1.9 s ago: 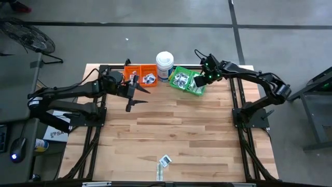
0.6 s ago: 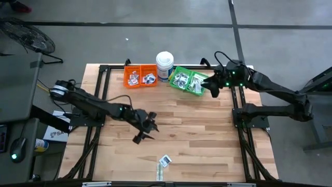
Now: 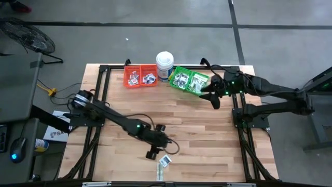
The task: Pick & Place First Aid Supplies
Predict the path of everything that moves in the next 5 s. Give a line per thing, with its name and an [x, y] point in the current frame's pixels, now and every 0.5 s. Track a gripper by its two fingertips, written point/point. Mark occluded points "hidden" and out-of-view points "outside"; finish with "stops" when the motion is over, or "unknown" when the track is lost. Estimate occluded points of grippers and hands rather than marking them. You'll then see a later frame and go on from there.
square white wipe packet: [165, 161] [165, 161] [165, 161] [165, 161] hidden hidden hidden hidden hidden hidden [189, 109]
robot's left gripper: [166, 141]/[163, 149] [167, 149]/[166, 157] [167, 151]/[167, 159] [165, 150]/[165, 157] [161, 143]/[163, 150] [162, 137]/[163, 141] [163, 140]/[163, 141] [165, 138]/[165, 138] [169, 137]/[169, 137] [180, 119]/[180, 119] [187, 105]/[187, 105]
robot's right gripper: [199, 96]/[200, 91] [199, 100]/[200, 95] [199, 102]/[200, 96] [199, 102]/[200, 97] [200, 103]/[201, 97] [200, 105]/[201, 99] [201, 107]/[201, 101] [201, 109]/[202, 103] [201, 109]/[201, 103] [195, 117]/[197, 110] [194, 118]/[195, 112]

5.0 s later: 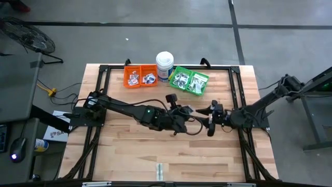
square white wipe packet: [189, 109] [192, 105] [193, 104] hidden hidden [187, 90] [183, 81] stops
robot's left gripper: [187, 105]/[187, 105] [190, 100]/[190, 100] [190, 100]/[190, 100] [190, 100]/[190, 100] [187, 97]/[188, 102] [176, 93]/[177, 99] [165, 91]/[166, 97] [149, 87]/[150, 93] [148, 90]/[149, 95] [149, 94]/[149, 100] [151, 117]/[149, 122]
robot's right gripper: [194, 118]/[195, 112] [192, 113]/[193, 107] [190, 108]/[191, 103] [190, 105]/[190, 105] [189, 104]/[189, 103] [192, 88]/[192, 88] [186, 79]/[186, 79] [183, 80]/[183, 80] [181, 80]/[183, 79] [183, 77]/[187, 74] [192, 79]/[196, 75]

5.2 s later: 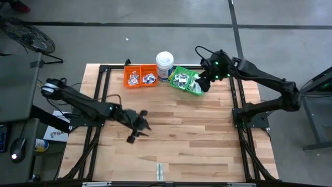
long wrapped adhesive bandage: [160, 172] [160, 172] [160, 172] [160, 172] [160, 172] [160, 172] [160, 172] [160, 172] [160, 172] [159, 172] [166, 161]
robot's left gripper: [152, 129]/[149, 134] [157, 152]/[154, 157] [157, 159]/[155, 166] [159, 160]/[158, 167] [159, 162]/[158, 169] [159, 164]/[158, 171] [158, 165]/[157, 173] [159, 164]/[159, 169] [160, 164]/[160, 167] [159, 166]/[159, 166] [163, 162]/[163, 162]
robot's right gripper: [195, 81]/[198, 76] [197, 91]/[199, 85] [196, 99]/[198, 93] [197, 104]/[198, 97] [198, 107]/[199, 100] [198, 108]/[199, 101] stops

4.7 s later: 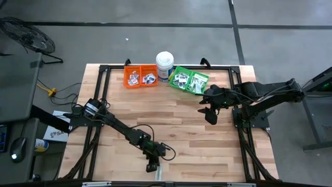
long wrapped adhesive bandage: [159, 172] [171, 153] [183, 120] [186, 107] [186, 102] [186, 100] [187, 101] [187, 101] [191, 94] [194, 86] [197, 80]
robot's left gripper: [159, 166]/[159, 166] [169, 151]/[169, 151] [178, 118]/[178, 118] [181, 102]/[181, 102] [180, 100]/[180, 100] [180, 99]/[180, 99] [180, 99]/[180, 99] [180, 100]/[180, 101] [175, 92]/[178, 102] [162, 92]/[164, 101] [153, 91]/[154, 99]
robot's right gripper: [198, 111]/[199, 104] [198, 110]/[200, 103] [192, 108]/[193, 101] [190, 107]/[190, 99] [191, 109]/[191, 101] [192, 106]/[192, 98] [190, 105]/[191, 100] [191, 103]/[191, 103] [199, 94]/[199, 94] [203, 85]/[203, 85] [199, 86]/[199, 86]

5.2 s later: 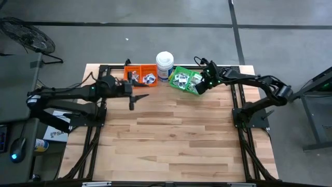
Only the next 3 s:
robot's left gripper: [149, 86]/[150, 94] [142, 83]/[142, 91] [138, 85]/[137, 93] [132, 85]/[132, 93] [134, 93]/[134, 101] [132, 94]/[133, 101] [130, 96]/[131, 104]
robot's right gripper: [199, 87]/[199, 87] [199, 88]/[199, 88] [200, 85]/[203, 84] [199, 84]/[201, 81] [202, 90]/[202, 87] [206, 93]/[206, 90] [205, 98]/[205, 94]

